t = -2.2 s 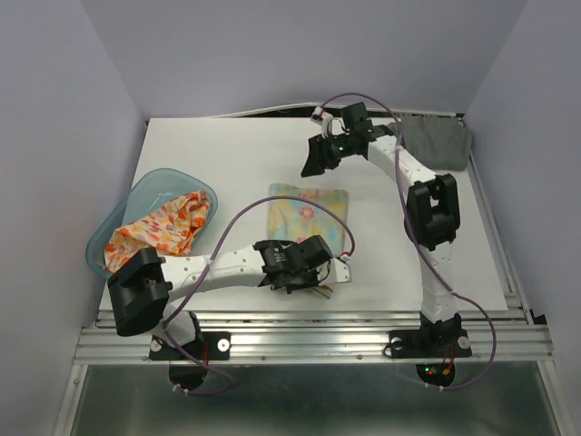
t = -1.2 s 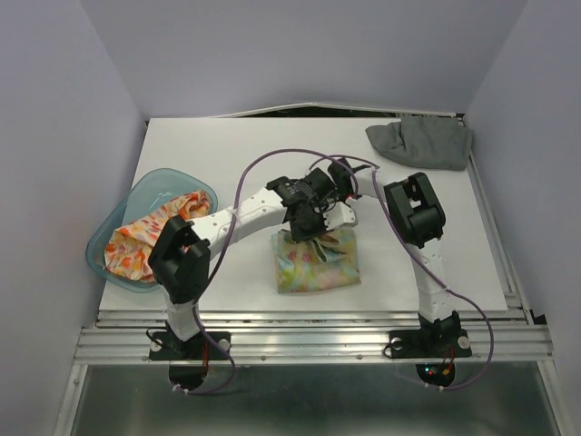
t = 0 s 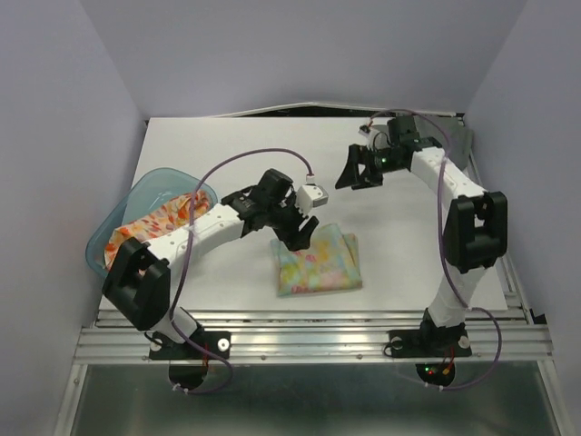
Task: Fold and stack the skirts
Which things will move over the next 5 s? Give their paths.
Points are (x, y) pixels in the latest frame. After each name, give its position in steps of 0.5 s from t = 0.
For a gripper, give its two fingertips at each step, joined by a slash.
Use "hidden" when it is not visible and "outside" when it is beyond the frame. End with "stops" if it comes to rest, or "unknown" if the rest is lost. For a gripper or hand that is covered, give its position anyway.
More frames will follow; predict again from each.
pastel floral skirt: (317, 262) (318, 259) (319, 256) (319, 251) (319, 243) (318, 238) (315, 239) (313, 240) (313, 244) (314, 245) (315, 239)
robot's left gripper: (300, 231)/(310, 247) (315, 252)/(324, 257) (318, 247)/(326, 249) (311, 229)/(324, 234) (303, 194)/(314, 215) (316, 189)/(315, 215) (326, 194)/(319, 219) (328, 206)/(322, 221) (320, 224)/(320, 224) (318, 215)/(318, 215) (318, 212)/(318, 212)
robot's right gripper: (336, 189)/(351, 191) (344, 246)/(364, 255) (340, 247)/(355, 258) (350, 223)/(350, 223) (348, 224)/(348, 224) (342, 223)/(342, 223) (341, 224)/(341, 224) (334, 224)/(334, 224) (333, 232)/(342, 218) (335, 226)/(348, 216) (330, 229)/(340, 225)

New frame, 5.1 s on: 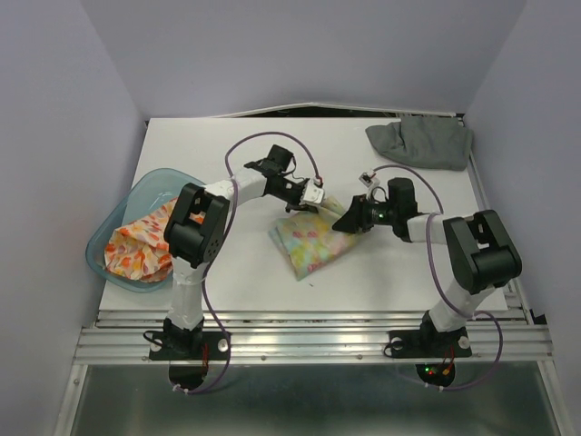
pastel floral skirt: (315, 238) (329, 198) (357, 152) (381, 133) (404, 127) (413, 128) (415, 133) (417, 136) stops
robot's left gripper: (319, 211)/(319, 211) (291, 153)/(301, 177) (269, 154)/(285, 176) (269, 169)/(285, 190) (270, 170)/(286, 191) (270, 176)/(286, 195) (268, 181)/(285, 199) (251, 163)/(274, 180) (226, 162)/(252, 174) (150, 184)/(179, 194) (170, 211)/(186, 219)
robot's right gripper: (332, 226)/(338, 224) (345, 187)/(345, 187) (375, 140)/(375, 140) (392, 118)/(392, 118) (420, 110)/(420, 110) (431, 128)/(431, 128) (439, 126)/(459, 126) (427, 118)/(448, 117) (421, 138)/(440, 140) (433, 116)/(459, 116) (425, 136)/(449, 135)

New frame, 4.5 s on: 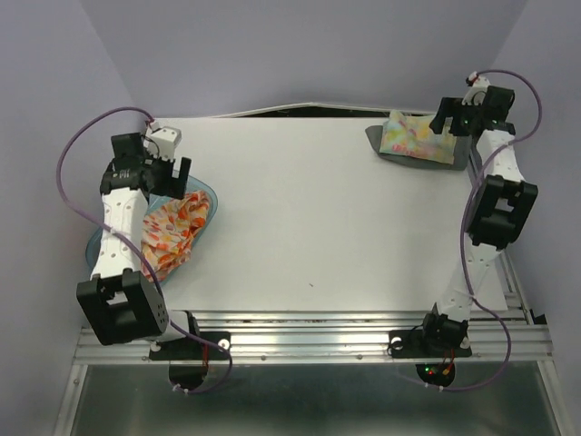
orange floral skirt: (156, 236) (158, 237) (168, 190) (292, 167) (344, 253) (344, 248) (340, 216) (341, 207) (339, 209) (331, 216) (327, 222)
robot's left gripper: (157, 180)/(186, 188) (166, 210)/(188, 222) (158, 148)/(158, 148) (257, 140)/(257, 140) (270, 217)/(280, 240) (269, 213)/(278, 226) (258, 217)/(269, 231) (266, 192)/(279, 204) (285, 188)/(293, 199) (285, 168)/(297, 180) (276, 168)/(290, 180)
robot's right gripper: (430, 124)/(456, 125) (427, 129)/(453, 127) (417, 146)/(438, 145) (414, 153)/(434, 150) (385, 209)/(400, 203) (373, 231)/(379, 229) (341, 173)/(354, 168) (373, 212)/(384, 209) (379, 236)/(388, 234) (341, 275)/(346, 270) (358, 205)/(365, 200)

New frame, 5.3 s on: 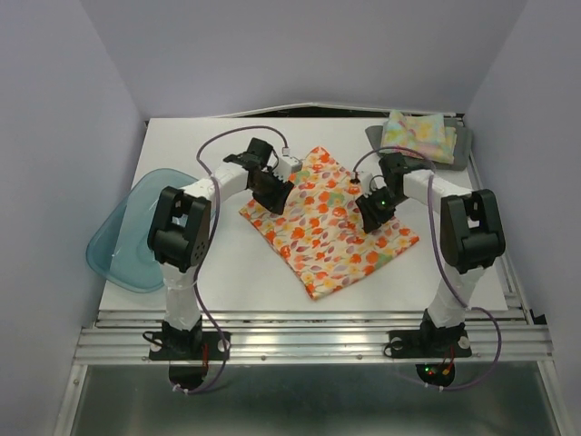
orange floral skirt: (327, 223) (314, 242) (314, 242) (314, 242) (314, 242) (316, 239) (317, 219) (315, 225) (315, 235) stops
robot's left gripper: (274, 205)/(283, 213) (285, 197)/(294, 204) (274, 168)/(285, 179) (270, 166)/(281, 176) (260, 166)/(271, 177) (263, 180)/(266, 183) (265, 160)/(265, 160) (256, 192)/(256, 192) (260, 244)/(260, 244) (257, 224)/(257, 224) (247, 232)/(255, 260)
robot's right gripper: (367, 233)/(373, 228) (342, 277)/(347, 267) (353, 171)/(364, 158) (351, 177)/(360, 165) (353, 179)/(355, 175) (355, 175)/(355, 175) (359, 146)/(359, 146) (368, 191)/(368, 191) (365, 245)/(365, 245) (367, 222)/(367, 222) (365, 251)/(375, 229)

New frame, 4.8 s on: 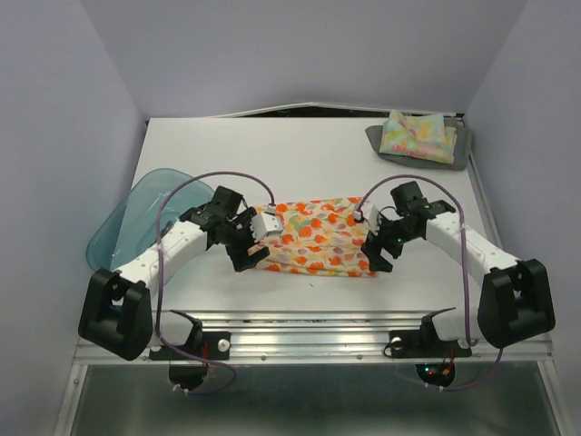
orange floral skirt: (314, 237) (314, 237) (314, 237) (312, 238) (310, 240) (308, 241) (309, 237) (317, 212) (318, 208) (317, 213) (319, 208)
robot's left gripper: (248, 238)/(255, 264) (256, 228)/(262, 245) (274, 240)/(276, 257) (280, 247)/(281, 257) (283, 254)/(283, 259) (291, 260)/(291, 260) (284, 258)/(284, 274) (282, 224)/(290, 246) (267, 233)/(270, 256) (271, 228)/(268, 249) (277, 229)/(277, 252)
robot's right gripper: (370, 268)/(377, 245) (352, 232)/(364, 221) (360, 240)/(379, 240) (355, 251)/(373, 255) (352, 252)/(370, 259) (350, 252)/(368, 260) (356, 256)/(364, 259) (357, 190)/(373, 183) (318, 188)/(330, 181) (317, 245)/(323, 242) (325, 228)/(333, 221)

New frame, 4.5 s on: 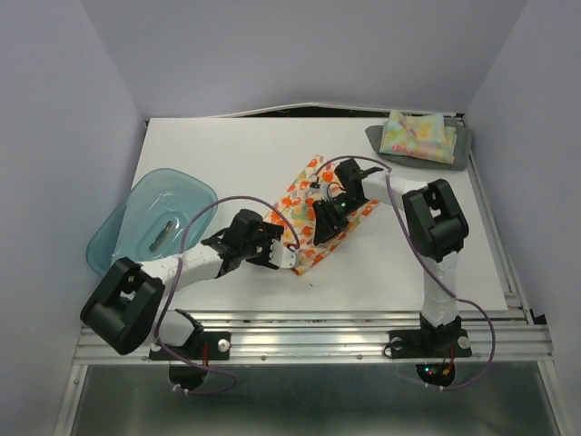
orange floral skirt: (317, 213) (318, 209) (320, 204) (322, 200) (323, 201) (323, 201) (322, 203) (314, 217) (314, 234) (310, 247) (309, 252)
robot's left gripper: (271, 227)/(268, 248) (277, 230)/(276, 253) (268, 203)/(280, 221) (269, 219)/(277, 237) (290, 229)/(289, 249) (295, 236)/(292, 252) (298, 240)/(298, 240) (294, 258)/(294, 258) (302, 266)/(302, 266) (310, 252)/(310, 252) (303, 233)/(303, 233)
robot's right gripper: (317, 245)/(323, 242) (325, 230)/(332, 222) (307, 234)/(314, 238) (314, 249)/(316, 252) (319, 253)/(321, 255) (319, 254)/(321, 256) (319, 253)/(321, 255) (329, 188)/(337, 195) (318, 183)/(326, 185) (310, 219)/(313, 219) (312, 226)/(314, 227)

